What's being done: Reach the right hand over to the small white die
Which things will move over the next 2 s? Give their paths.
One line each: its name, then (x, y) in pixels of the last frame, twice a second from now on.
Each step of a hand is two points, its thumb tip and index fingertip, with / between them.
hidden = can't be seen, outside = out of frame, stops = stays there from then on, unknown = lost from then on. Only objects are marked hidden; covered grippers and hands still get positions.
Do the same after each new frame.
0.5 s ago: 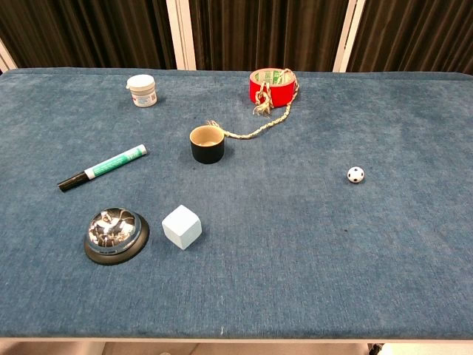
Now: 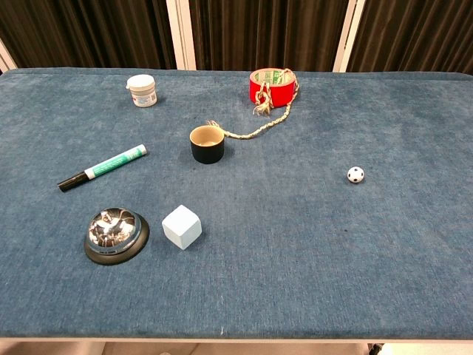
five-fingered robot hand: outside outside (406, 180)/(401, 155) (362, 184)/(358, 163) (347, 186)/(345, 168)

